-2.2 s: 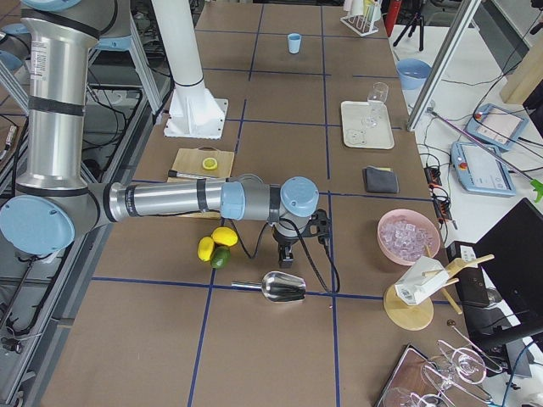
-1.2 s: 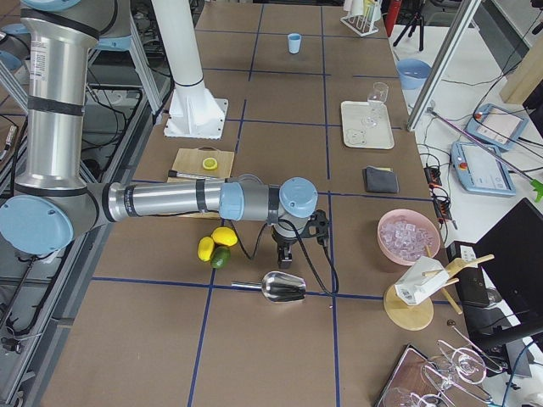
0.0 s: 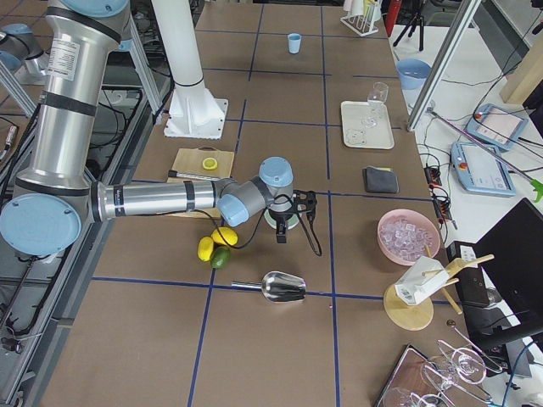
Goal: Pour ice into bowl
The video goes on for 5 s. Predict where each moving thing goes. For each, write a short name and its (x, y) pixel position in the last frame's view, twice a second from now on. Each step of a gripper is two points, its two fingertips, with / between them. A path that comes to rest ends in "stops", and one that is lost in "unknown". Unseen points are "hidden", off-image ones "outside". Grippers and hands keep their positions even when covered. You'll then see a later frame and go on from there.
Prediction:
pale green bowl: (283, 216) (283, 217) (284, 217) (283, 212) (285, 187) (291, 146) (288, 119) (287, 102) stops
robot's right gripper: (285, 217)/(284, 240) (275, 209)/(274, 230) (280, 217)/(278, 236) (279, 226)/(279, 229) (283, 201)/(283, 203) (284, 149)/(283, 150) (279, 115)/(278, 116) (280, 111)/(280, 112) (280, 108)/(279, 108) (281, 106)/(279, 110) (288, 95)/(280, 108)

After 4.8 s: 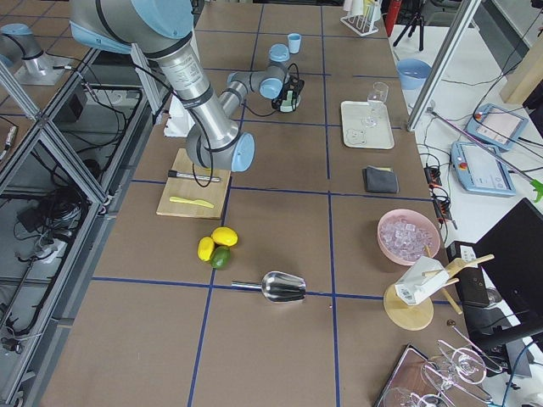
robot's left gripper: outside outside/(295, 5) (300, 17)/(295, 21) (293, 21)/(289, 27) (290, 20)/(287, 27) (284, 29)/(283, 36) (286, 28)/(286, 36) (286, 36)/(286, 44) (288, 39)/(287, 48) (290, 39)/(290, 48) (296, 39)/(296, 48)
robot's right gripper: (284, 101)/(279, 110) (293, 97)/(284, 112) (290, 110)/(282, 126) (290, 109)/(282, 126) (288, 106)/(280, 123) stops

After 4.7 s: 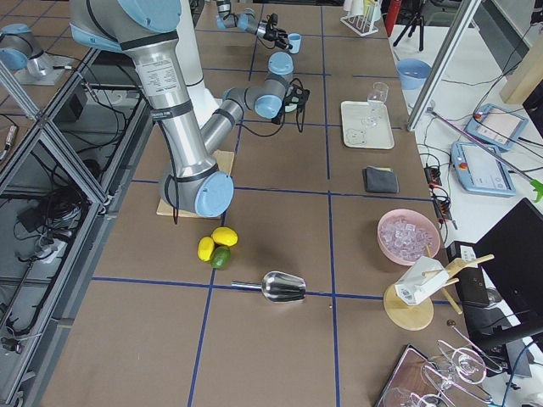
light blue cup: (294, 43) (295, 43) (295, 42) (297, 44) (299, 51) (297, 60) (294, 69) (290, 78) (288, 78) (287, 77) hidden
robot's left gripper: (293, 38)/(292, 47) (297, 40)/(297, 49) (298, 39)/(299, 48) (301, 40)/(301, 47) (304, 48)/(302, 56) (306, 55)/(301, 66) (303, 66)/(296, 77) (297, 75)/(290, 84) (295, 78)/(288, 84) stops
robot's right gripper: (286, 106)/(278, 123) (286, 106)/(278, 123) (286, 105)/(278, 122) (286, 105)/(278, 122) (286, 106)/(278, 123) (287, 113)/(278, 130) stops

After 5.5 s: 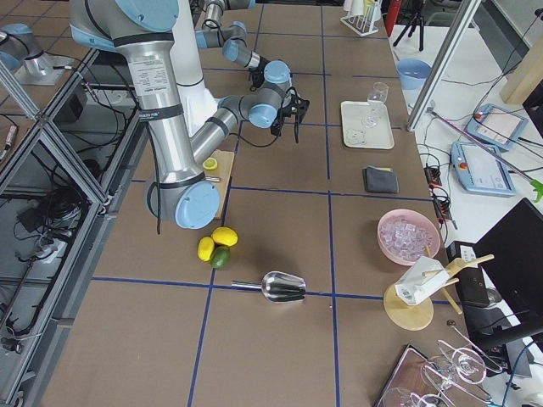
light blue cup: hidden hidden (290, 60) (294, 50) (295, 45) stops
robot's left gripper: (292, 76)/(284, 83) (291, 70)/(285, 81) (293, 59)/(292, 70) (297, 48)/(298, 56) (299, 42)/(301, 49) (299, 38)/(301, 44) (298, 39)/(300, 46) (297, 41)/(298, 47) (295, 40)/(297, 49) (295, 35)/(296, 43) (295, 27)/(296, 34)

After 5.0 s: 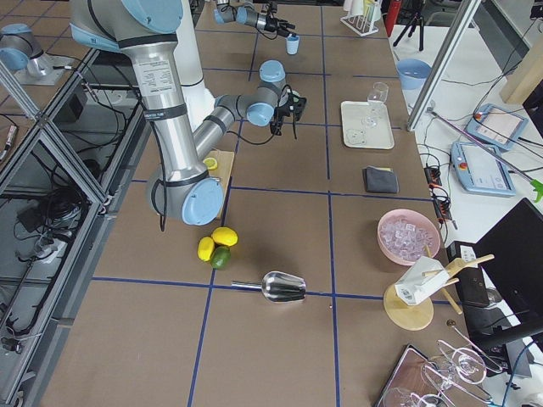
pale green bowl: (288, 101) (288, 101) (288, 101) (288, 101) (288, 101) (287, 101) (287, 101) (286, 102) (286, 104) (285, 107) (284, 124)
robot's left gripper: (295, 27)/(296, 35) (296, 19)/(295, 28) (306, 7)/(303, 18) outside/(314, 5) outside outside/(308, 3) stops
robot's right gripper: (287, 117)/(279, 134) (286, 116)/(278, 133) (280, 111)/(273, 128) (277, 107)/(270, 124) (277, 103)/(271, 120) (283, 97)/(278, 113) (287, 93)/(282, 108) (283, 103)/(280, 116) (281, 110)/(280, 113) (281, 109)/(281, 110) (283, 133)/(283, 134)

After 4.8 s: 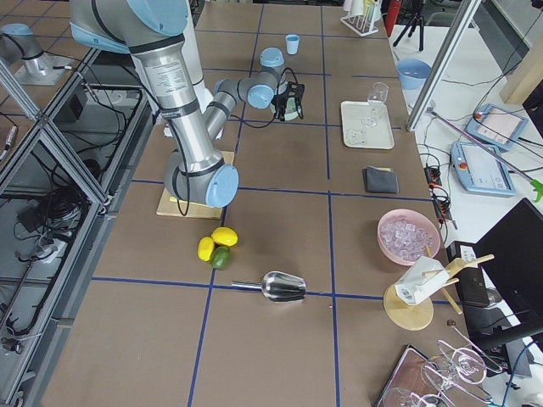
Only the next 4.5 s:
pale green bowl: (284, 109) (285, 155) (284, 180) (281, 192) (279, 203) hidden hidden hidden (279, 198) (279, 198)
robot's left gripper: outside/(307, 3) outside/(307, 2) outside/(305, 2) outside/(304, 1) outside/(305, 1) outside/(305, 2) outside outside/(297, 2) stops
robot's right gripper: (283, 121)/(282, 122) (283, 167)/(283, 168) (277, 199)/(277, 201) (274, 212)/(274, 213) (277, 208)/(274, 217) (290, 209)/(287, 233) (298, 239)/(302, 267) (294, 252)/(298, 281) (292, 254)/(296, 283) (294, 252)/(300, 281)

